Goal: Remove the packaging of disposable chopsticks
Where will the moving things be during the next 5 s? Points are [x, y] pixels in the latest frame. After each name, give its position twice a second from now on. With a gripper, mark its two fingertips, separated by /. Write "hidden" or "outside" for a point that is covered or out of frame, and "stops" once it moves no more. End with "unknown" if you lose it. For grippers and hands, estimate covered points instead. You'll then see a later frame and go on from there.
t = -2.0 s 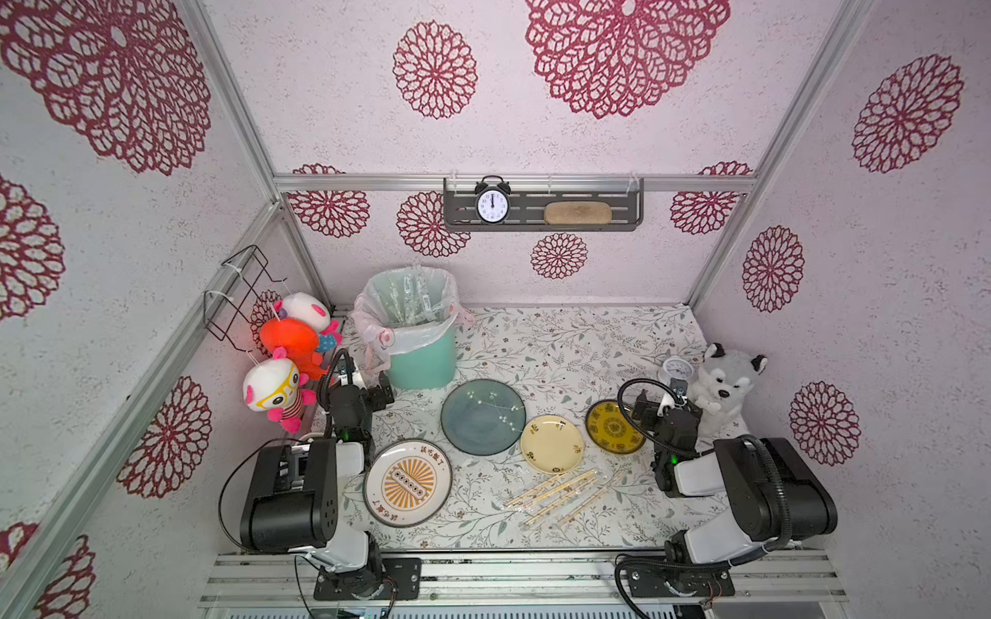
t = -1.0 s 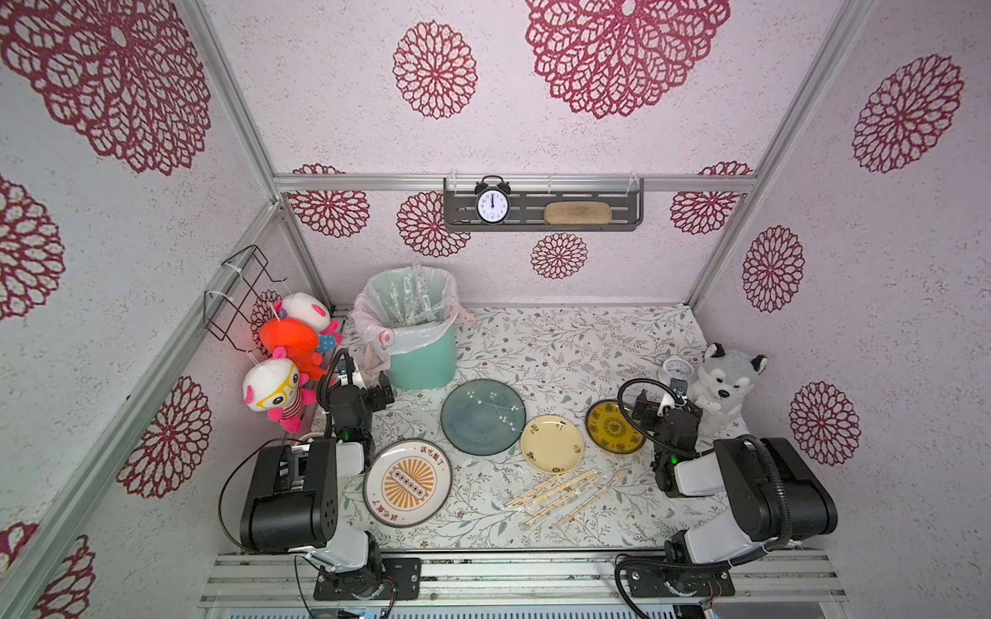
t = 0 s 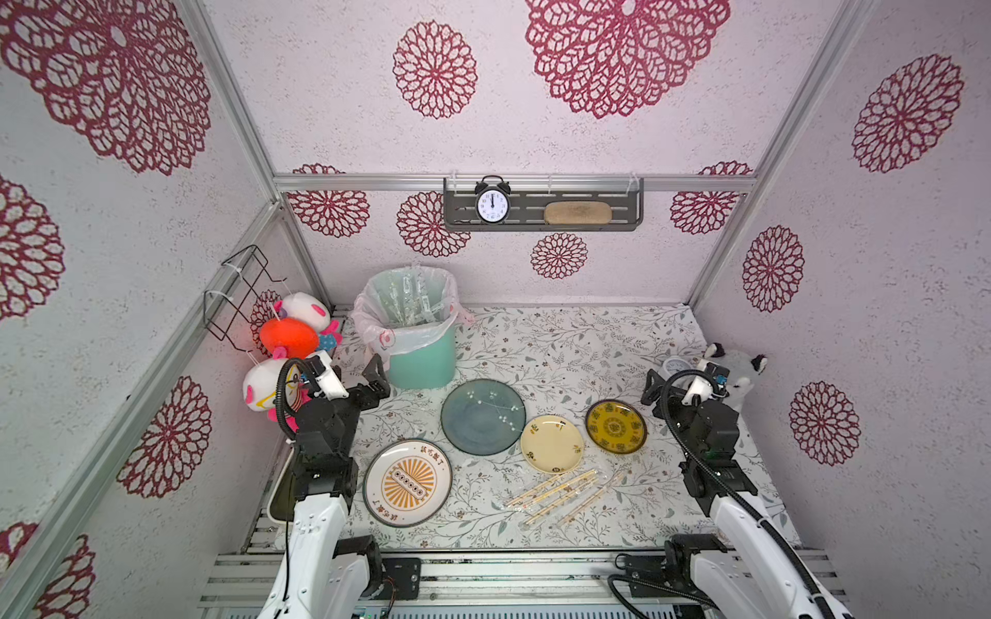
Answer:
wooden chopstick pair: [582, 506] [582, 506] [582, 506] [582, 506] [583, 508] [589, 514] [589, 514] [590, 514] [593, 512] [600, 511] [602, 511]
clear plastic chopstick wrapper: [579, 509] [579, 509] [579, 509] [579, 509] [581, 510] [589, 515] [589, 515] [590, 515] [593, 513] [600, 512] [602, 512]
robot's left gripper: [340, 368]/[378, 357] [419, 370]/[448, 372] [504, 405]/[534, 426] [523, 428]/[552, 452] [520, 427]/[550, 451] [514, 430]/[544, 454] [509, 427]/[540, 450] [509, 427]/[540, 449] [495, 431]/[526, 453] [496, 431]/[527, 453] [502, 425]/[534, 444]
robot's right gripper: [650, 371]/[688, 382] [622, 402]/[654, 413] [601, 441]/[636, 450] [606, 474]/[637, 484] [615, 481]/[633, 487] [617, 475]/[633, 481] [606, 471]/[623, 477] [598, 484]/[613, 488] [603, 471]/[608, 473] stops

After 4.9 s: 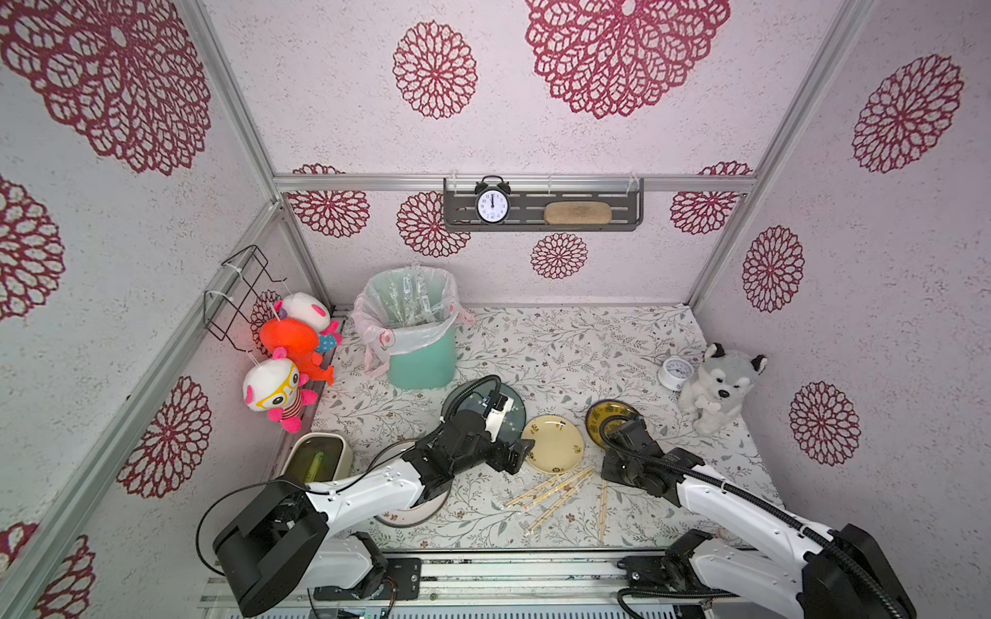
wooden chopstick pair: [602, 511] [602, 511] [607, 511] [611, 512] [612, 512] [610, 511] [609, 511] [609, 508] [602, 495] [581, 445] [557, 435]
clear plastic chopstick wrapper: [602, 512] [602, 512] [607, 512] [611, 513] [612, 513] [610, 513] [609, 512] [609, 510] [602, 497] [581, 446] [557, 436]
robot's left gripper: [502, 424]/[533, 443] [503, 426]/[534, 445] [491, 426]/[522, 444] [488, 424]/[519, 442] [501, 419]/[531, 435] [504, 416]/[534, 431] [501, 417]/[531, 432] [498, 415]/[528, 430] [504, 413]/[533, 428] [525, 393]/[549, 408] [545, 380]/[565, 392]
robot's right gripper: [612, 466]/[613, 466] [602, 476]/[611, 478] [606, 476]/[608, 476] [606, 473]/[608, 474] [604, 472]/[605, 472] [602, 477]/[613, 478] [604, 482]/[608, 482] [605, 480]/[606, 480] [597, 468]/[598, 468] [580, 438]/[581, 438] [552, 416]/[553, 416]

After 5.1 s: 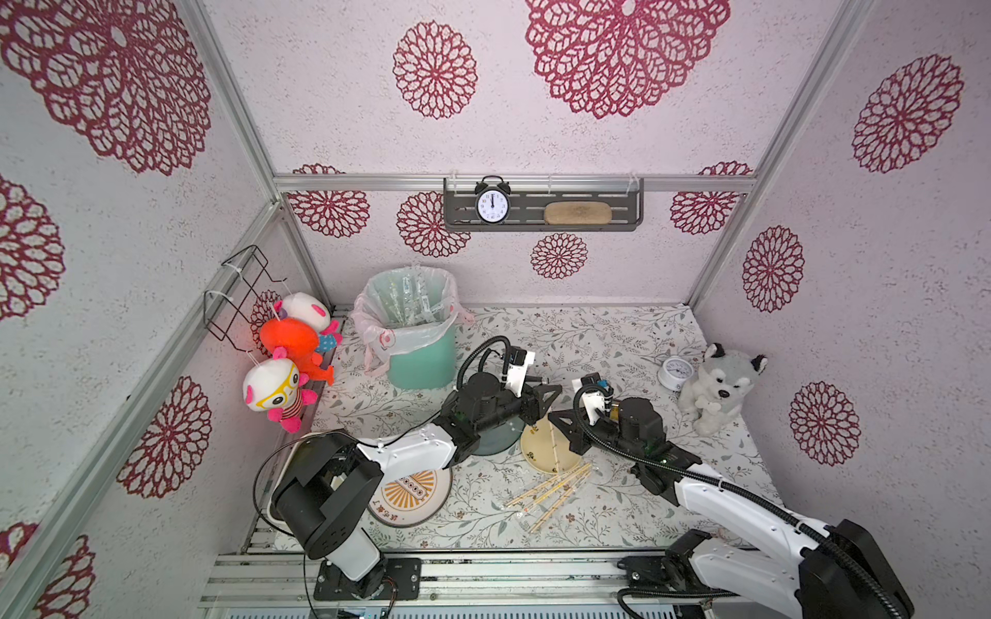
wooden chopstick pair: [553, 433] [545, 428] [537, 422] [533, 417] [534, 416] [533, 423] stops
clear plastic chopstick wrapper: [553, 435] [545, 429] [537, 424] [533, 419] [534, 418] [533, 424] stops
robot's left gripper: [548, 381]/[561, 389] [554, 389]/[555, 390] [546, 373]/[548, 374] [552, 382]/[553, 384] [542, 373]/[554, 396] [541, 378]/[542, 383] [543, 383]/[544, 386] [538, 385]/[542, 397] [542, 375]/[544, 384] [540, 388]/[541, 389] [540, 394]/[540, 396]
robot's right gripper: [549, 415]/[550, 415] [543, 413]/[544, 413] [535, 437]/[550, 417] [526, 432]/[528, 422] [523, 432]/[523, 431] [524, 440]/[524, 438] [524, 443]/[524, 442] stops

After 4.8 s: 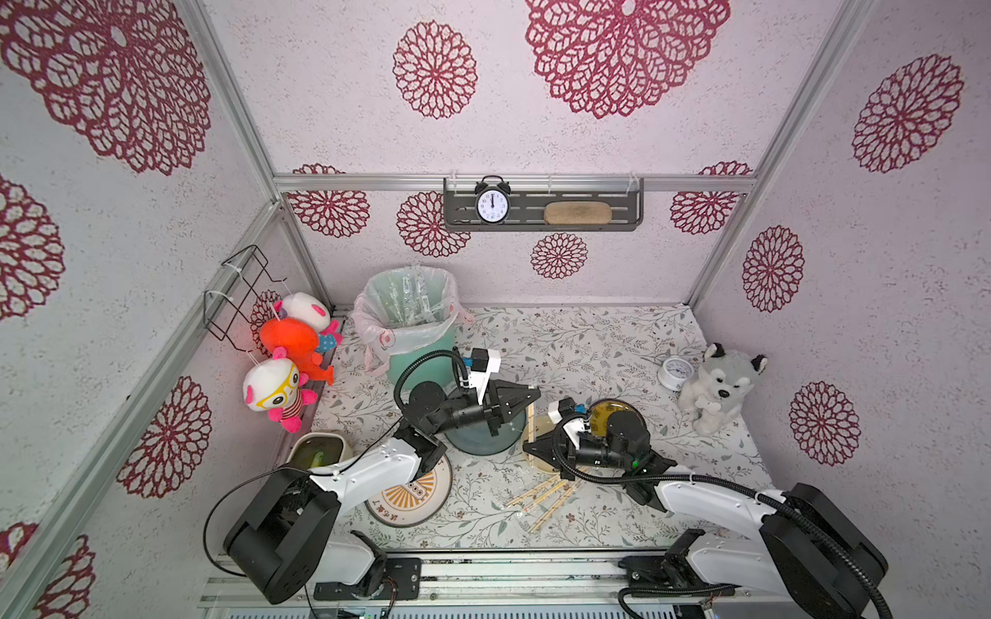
wooden chopstick pair: [531, 426] [528, 421] [535, 423] [537, 424] [536, 420] [543, 409] [554, 401] [556, 398] [548, 402] stops
clear plastic chopstick wrapper: [531, 427] [528, 422] [535, 425] [537, 426] [536, 423] [543, 414] [551, 405] [552, 403] [545, 407] stops
robot's left gripper: [539, 393]/[539, 395] [537, 388]/[538, 390] [542, 392]/[543, 394] [545, 402]/[546, 404] [543, 405]/[544, 408] [544, 420]/[546, 427] [537, 416]/[542, 429] [535, 396]/[545, 425] [550, 377]/[557, 400] [558, 390]/[559, 393] [554, 410]/[556, 415]
robot's right gripper: [523, 447]/[523, 445] [521, 440]/[521, 439] [525, 443]/[525, 442] [529, 447]/[529, 445] [529, 441]/[529, 440] [531, 427]/[532, 425] [536, 418]/[536, 416] [540, 411]/[540, 409] [533, 417]/[533, 415] [532, 416]/[532, 415] [534, 425]/[534, 424]

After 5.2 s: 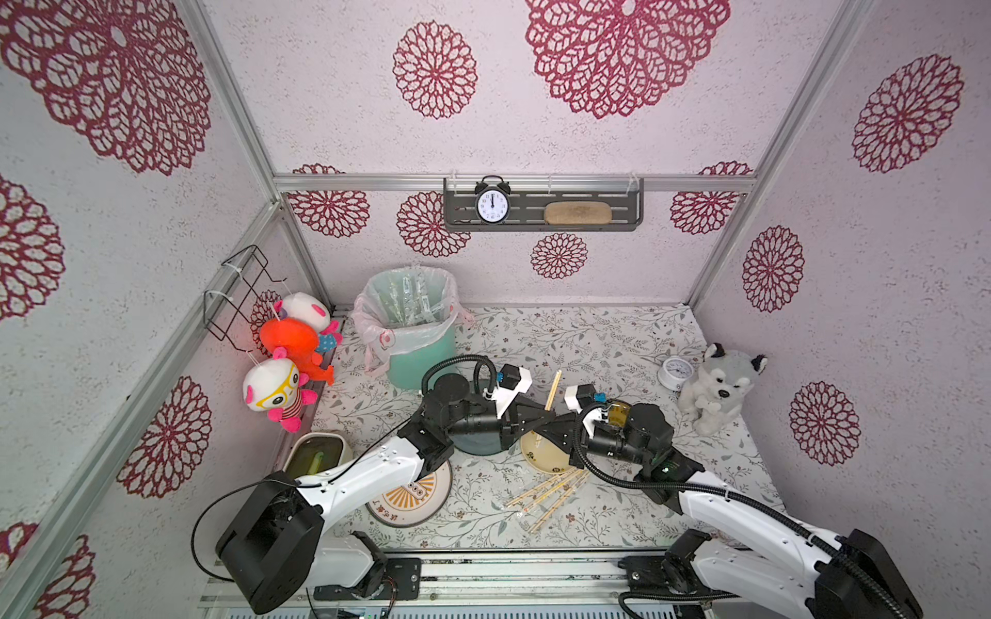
wooden chopstick pair: [543, 410] [537, 412] [534, 419] [536, 421] [536, 422] [539, 415] [547, 400] [552, 394] [567, 373] [589, 353] [613, 392]
clear plastic chopstick wrapper: [542, 415] [535, 418] [533, 424] [533, 427] [533, 429] [531, 431] [527, 433] [525, 434] [520, 428] [509, 396] [502, 379]
robot's left gripper: [554, 415]/[554, 418] [540, 409]/[541, 411] [541, 426]/[541, 427] [541, 428]/[541, 430] [542, 429]/[542, 432] [542, 428]/[543, 432] [537, 431]/[542, 446] [535, 439]/[536, 440] [527, 447]/[527, 448] [511, 435]/[511, 436] [504, 400]/[505, 400]
robot's right gripper: [534, 426]/[534, 424] [537, 435]/[543, 415] [539, 422]/[551, 388] [535, 416]/[540, 393] [535, 408]/[535, 407] [538, 406]/[538, 405] [549, 387]/[549, 386] [551, 386]/[552, 384] [570, 357]/[571, 356] [597, 319]/[598, 317] [610, 378]/[612, 378]

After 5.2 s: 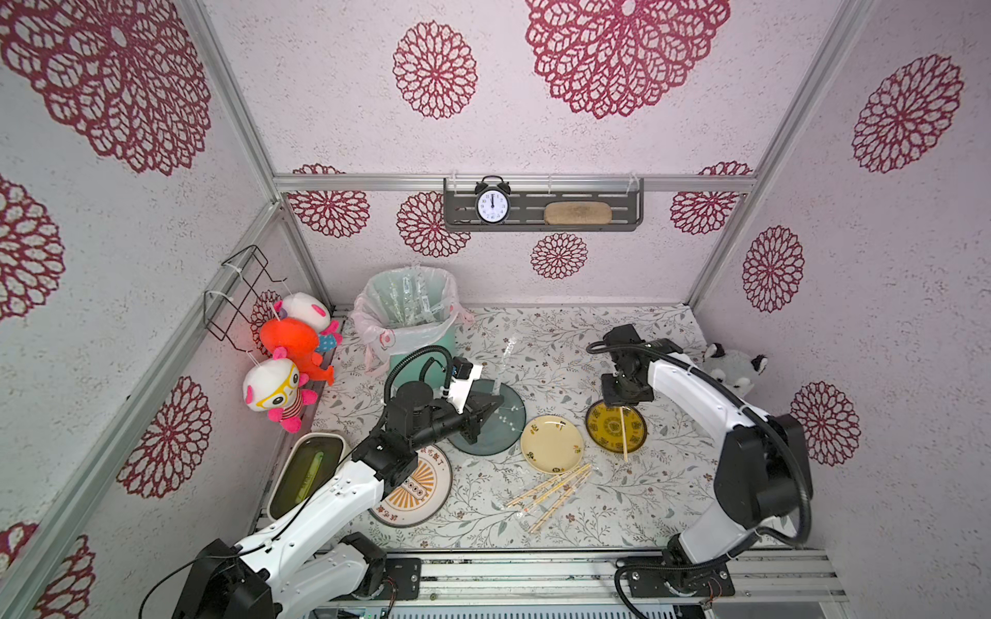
wooden chopstick pair: [622, 424] [624, 438] [622, 441] [625, 441] [628, 442] [629, 444] [625, 443] [622, 440] stops
clear plastic chopstick wrapper: [500, 376] [499, 379] [499, 379] [499, 379] [499, 380] [499, 382] [497, 385] [497, 385] [490, 367] [482, 344] [477, 330]
robot's left gripper: [502, 398]/[503, 399] [498, 401]/[499, 402] [499, 402]/[500, 403] [499, 403]/[499, 404] [498, 403]/[499, 404] [497, 403]/[498, 404] [497, 404]/[497, 405] [496, 405]/[497, 406] [496, 405]/[497, 406] [489, 396]/[490, 397] [451, 324]/[452, 324]
robot's right gripper: [618, 399]/[620, 399] [617, 414]/[619, 414] [614, 419]/[615, 418] [609, 419]/[618, 418] [612, 416]/[622, 415] [616, 431]/[625, 430] [618, 428]/[622, 428] [616, 426]/[622, 426] [618, 420]/[627, 421] [605, 395]/[637, 399] [601, 371]/[635, 374]

